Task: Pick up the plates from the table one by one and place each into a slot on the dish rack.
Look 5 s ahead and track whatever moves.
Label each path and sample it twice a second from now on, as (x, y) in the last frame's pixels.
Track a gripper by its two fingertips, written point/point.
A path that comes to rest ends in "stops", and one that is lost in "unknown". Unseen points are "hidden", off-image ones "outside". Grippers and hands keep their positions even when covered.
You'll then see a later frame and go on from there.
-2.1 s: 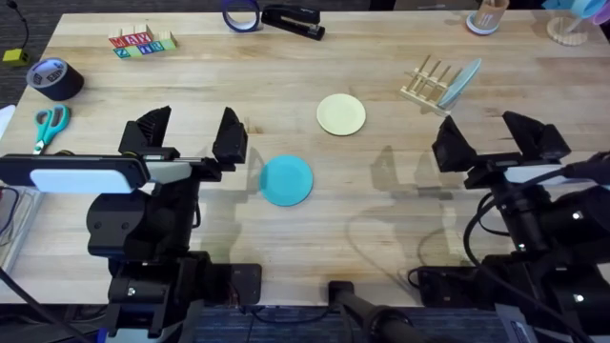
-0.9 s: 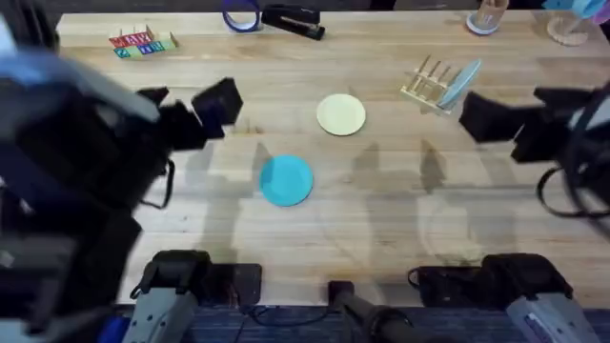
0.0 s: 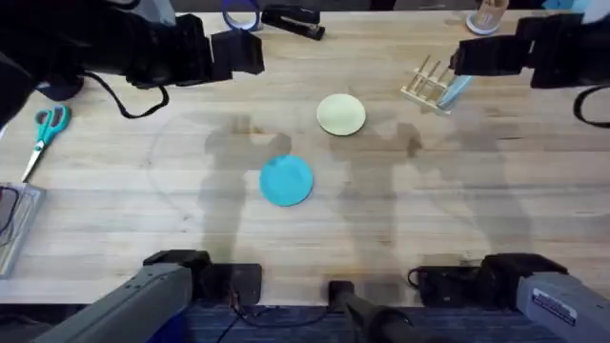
robot's left gripper: (203, 75)/(252, 65) (220, 58)/(264, 47) (244, 51)/(244, 51) (283, 46)/(283, 46) (339, 63)/(339, 63) (337, 85)/(337, 85) (335, 94)/(335, 94) (336, 92)/(336, 92) (325, 85)/(325, 85) (330, 99)/(330, 99) (328, 99)/(328, 99)

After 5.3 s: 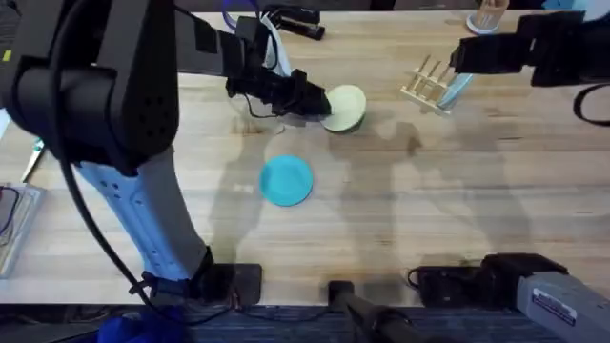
cream plate: (343, 108) (345, 107) (345, 107) (345, 107) (345, 107) (345, 107) (344, 107) (343, 106) (343, 106) (343, 101) (345, 93)
robot's left gripper: (328, 109)/(328, 109) (330, 110)/(330, 110) (330, 110)/(330, 110) (330, 110)/(330, 110) (330, 110)/(330, 110) (330, 110)/(330, 110) (330, 110)/(330, 110) (330, 110)/(330, 110) (330, 111)/(330, 111) (328, 108)/(328, 108) (321, 93)/(321, 93)
robot's right gripper: (457, 60)/(511, 59) (457, 59)/(510, 59) (428, 61)/(470, 81) (362, 87)/(398, 101) (343, 96)/(377, 107) (339, 95)/(372, 107) (337, 95)/(369, 111) (332, 93)/(363, 110) (341, 103)/(352, 110) (343, 100)/(345, 101) (343, 100)/(343, 100)

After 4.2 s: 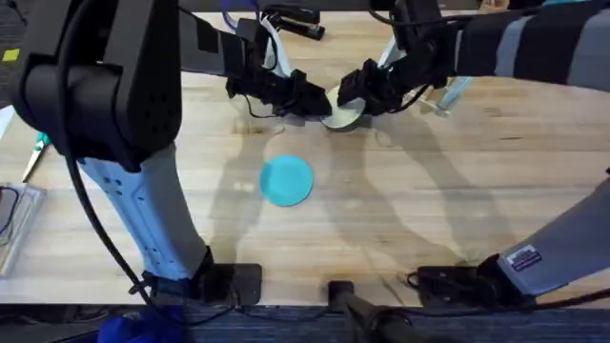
cream plate: (342, 106) (344, 98) (346, 90) (354, 82) (389, 70) (423, 60) (457, 55) (478, 57) (475, 65) (460, 74) (460, 77)
robot's left gripper: (329, 110)/(329, 110) (327, 107)/(327, 107) (314, 84)/(314, 84) (270, 79)/(277, 78) (244, 88)/(285, 86) (211, 67)/(257, 60) (194, 53)/(246, 45) stops
robot's right gripper: (343, 104)/(351, 109) (343, 100)/(344, 101) (344, 99)/(344, 100) (353, 73)/(354, 74) (388, 56)/(388, 56) (429, 64)/(429, 64) (476, 33)/(476, 33) (493, 51)/(493, 51) (491, 56)/(492, 56) (477, 61)/(477, 61) (475, 65)/(475, 65)

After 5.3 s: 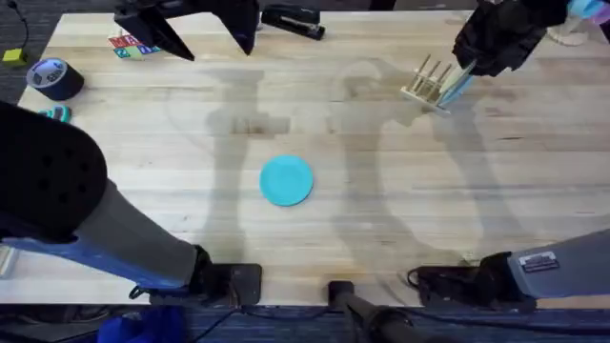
robot's left gripper: (194, 53)/(246, 45) (194, 53)/(246, 45) (194, 53)/(246, 45) (194, 53)/(246, 45) (193, 57)/(245, 48) (157, 27)/(223, 23) (156, 95)/(229, 116) (178, 140)/(244, 168) (222, 140)/(277, 160) (215, 132)/(263, 134) (253, 130)/(254, 130)
robot's right gripper: (471, 66)/(471, 66) (468, 66)/(470, 68) (468, 66)/(473, 68) (472, 49)/(478, 53) (485, 8)/(505, 19) outside/(531, 16) outside/(514, 12) outside/(500, 13) outside/(501, 15) stops

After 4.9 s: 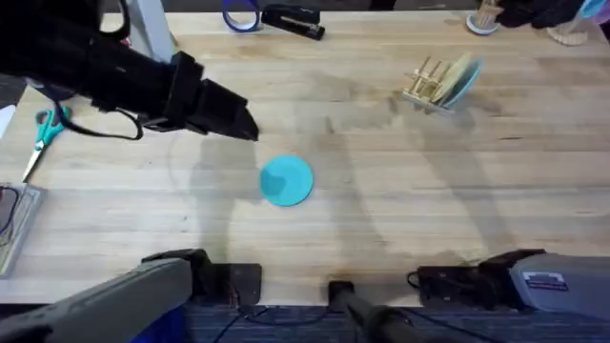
robot's left gripper: (249, 131)/(254, 131) (255, 129)/(255, 129) (266, 133)/(266, 133) (267, 133)/(267, 133) (266, 150)/(266, 150) (255, 145)/(255, 145) (253, 140)/(253, 140) (264, 157)/(264, 157) (257, 160)/(257, 160) (263, 163)/(263, 163) (263, 158)/(263, 158)

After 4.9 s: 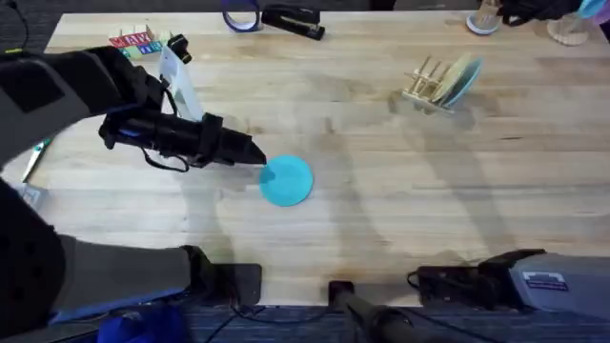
robot's left gripper: (263, 158)/(263, 158) (267, 169)/(267, 169) (268, 178)/(268, 178) (274, 176)/(274, 176) stops
robot's right gripper: outside/(503, 8) outside/(503, 3) outside/(503, 3) outside/(503, 4) (391, 36)/(441, 52) (331, 109)/(377, 110) (319, 138)/(361, 139) (307, 154)/(346, 153) (296, 164)/(332, 163) (284, 168)/(318, 170) (283, 171)/(312, 172)

